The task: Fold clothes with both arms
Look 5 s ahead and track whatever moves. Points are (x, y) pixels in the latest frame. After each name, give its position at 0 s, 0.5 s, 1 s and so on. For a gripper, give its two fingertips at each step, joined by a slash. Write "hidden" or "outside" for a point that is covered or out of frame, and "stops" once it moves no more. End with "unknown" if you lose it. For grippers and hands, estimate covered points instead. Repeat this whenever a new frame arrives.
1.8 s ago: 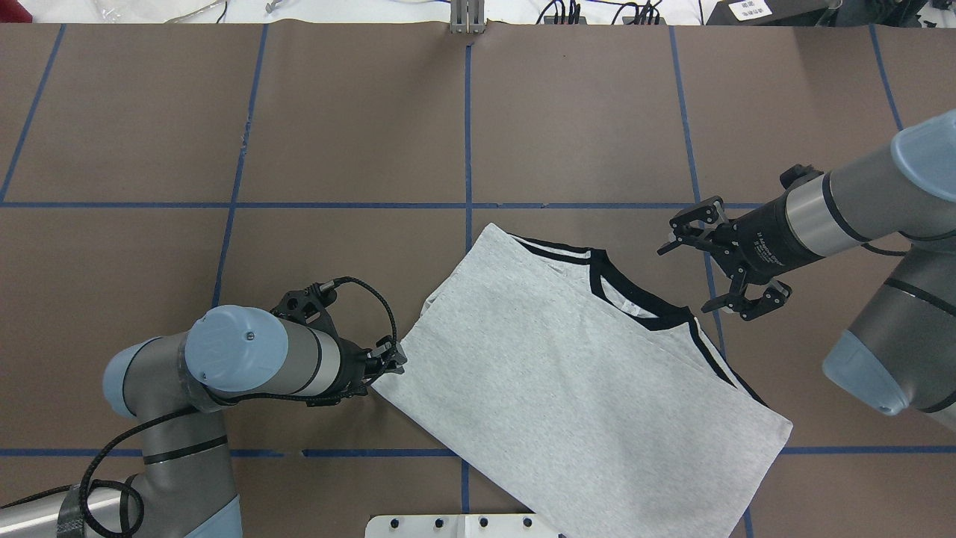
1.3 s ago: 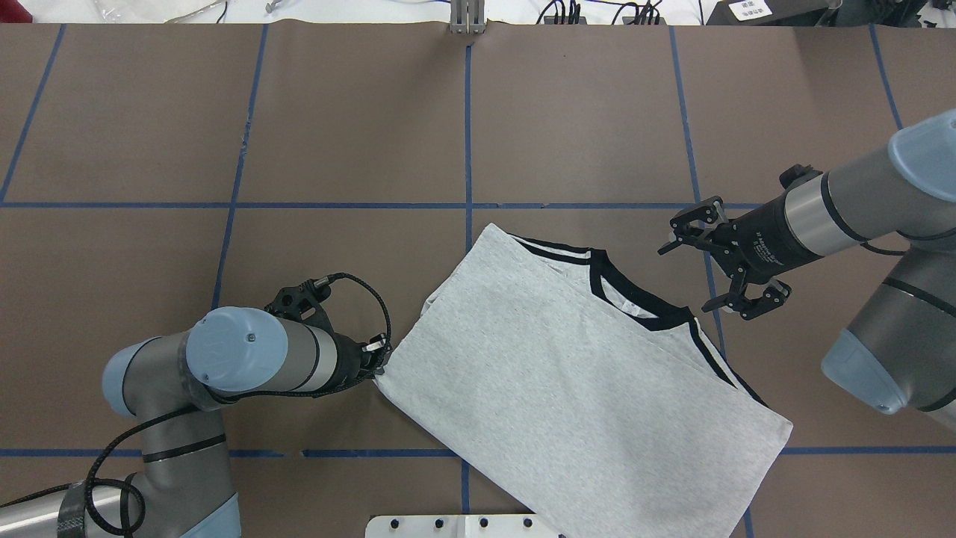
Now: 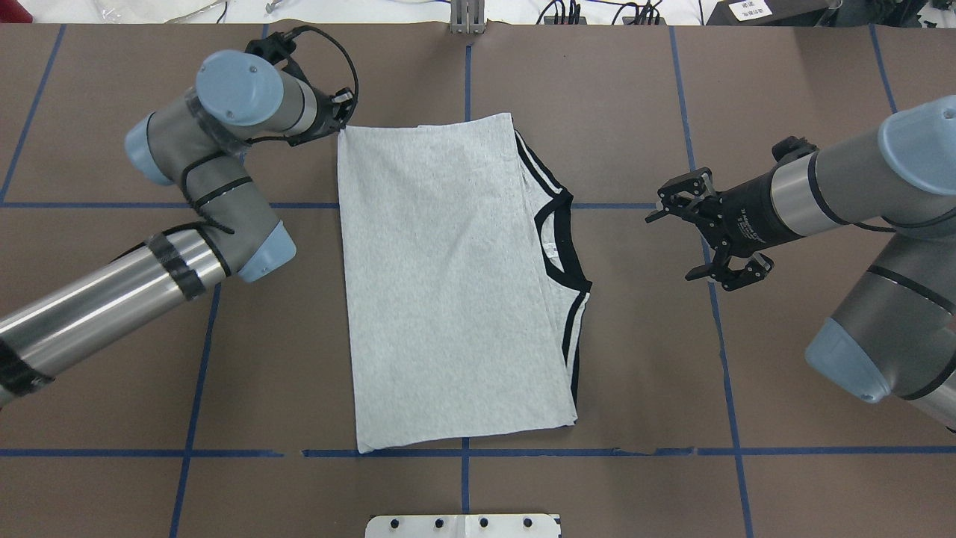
grey T-shirt with black trim: (456, 282) (445, 264) stops
robot's left gripper: (340, 130)/(341, 129) (343, 90)/(360, 78) (323, 122)/(352, 101) (314, 130)/(343, 108) (311, 131)/(340, 109) (310, 132)/(339, 110) (304, 135)/(334, 113) (302, 137)/(331, 115) (298, 140)/(327, 118) stops
robot's right gripper: (650, 222)/(687, 274) (615, 221)/(652, 271) (536, 290)/(579, 334) (503, 357)/(548, 396) (505, 374)/(550, 411) (511, 383)/(546, 413) (514, 384)/(541, 408) (526, 389)/(531, 394) (522, 385)/(535, 397) (515, 378)/(545, 404) (516, 379)/(542, 402)

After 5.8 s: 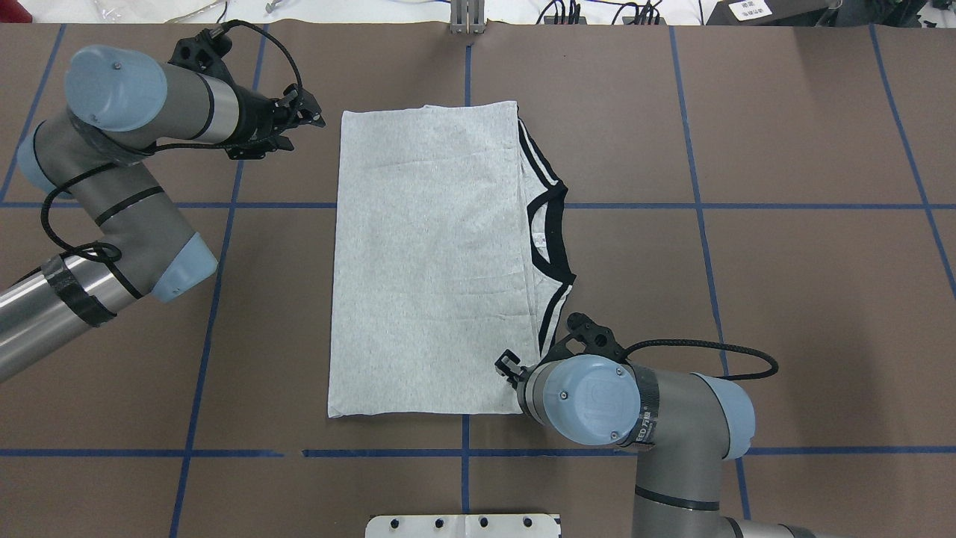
grey T-shirt with black trim: (444, 262) (444, 262) (444, 262) (445, 263) (449, 267) (454, 283) (460, 302) stops
robot's left gripper: (293, 144)/(322, 122) (293, 144)/(322, 122) (293, 144)/(322, 122) (294, 144)/(322, 122) (304, 168)/(332, 144) (317, 280)/(345, 254) (329, 393)/(358, 366) (339, 445)/(368, 418) (343, 460)/(369, 435) (338, 468)/(367, 441) (345, 466)/(363, 450)
robot's right gripper: (514, 379)/(541, 403) (513, 380)/(541, 404) (522, 389)/(533, 398) (522, 387)/(526, 390) (532, 387)/(535, 390) (539, 419)/(543, 422) (544, 434)/(547, 436) stops

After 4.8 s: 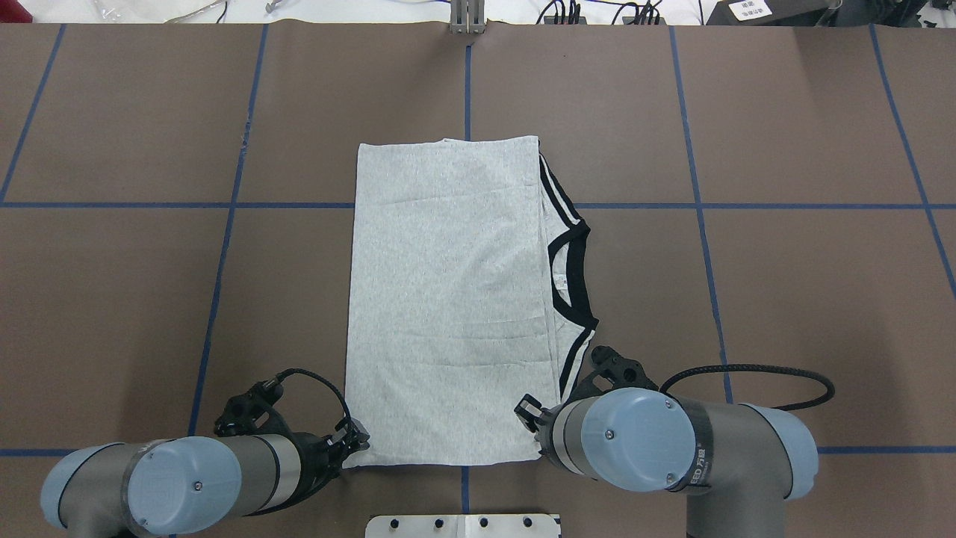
grey T-shirt with black trim: (463, 305) (463, 305) (467, 319) (473, 335) (476, 298) (476, 270) (473, 262) stops
robot's left gripper: (340, 470)/(366, 445) (355, 459)/(356, 458) (361, 463)/(362, 462) (368, 471)/(369, 470) (365, 376)/(366, 376) (364, 274)/(365, 274) (358, 226)/(359, 225) (352, 186)/(357, 183) (319, 129)/(349, 113) (267, 137)/(300, 131) (84, 144)/(116, 156)
robot's right gripper: (541, 435)/(545, 438) (541, 435)/(545, 438) (545, 443)/(549, 446) (567, 466)/(571, 469) (565, 355)/(568, 359) (551, 252)/(554, 256) (531, 219)/(533, 222) (528, 184)/(536, 192) (570, 101)/(612, 131) (677, 98)/(726, 121) (848, 116)/(903, 127)

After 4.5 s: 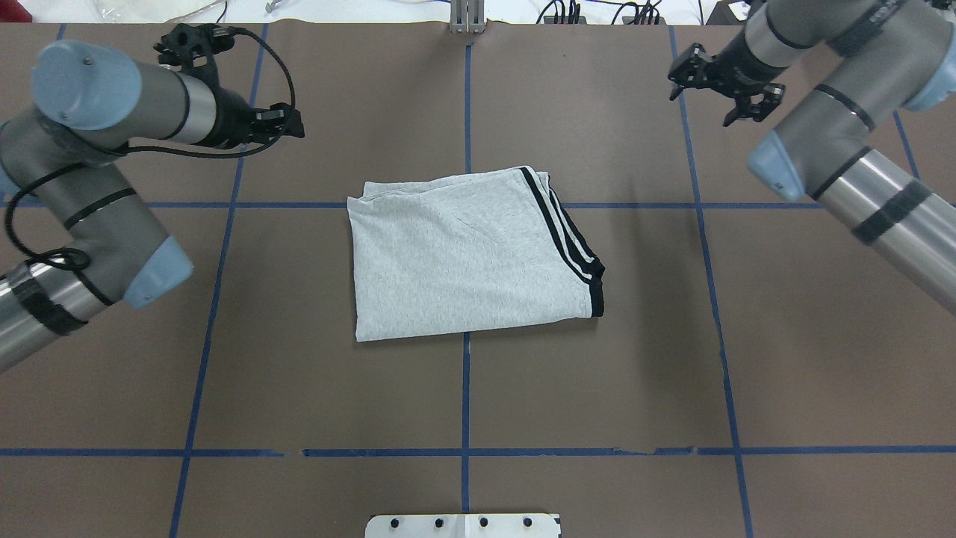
robot's left gripper: (267, 137)/(300, 131) (84, 144)/(116, 156) outside outside outside outside outside outside outside stops
robot's right gripper: (677, 98)/(726, 121) (848, 116)/(903, 127) outside outside outside outside outside outside outside outside outside

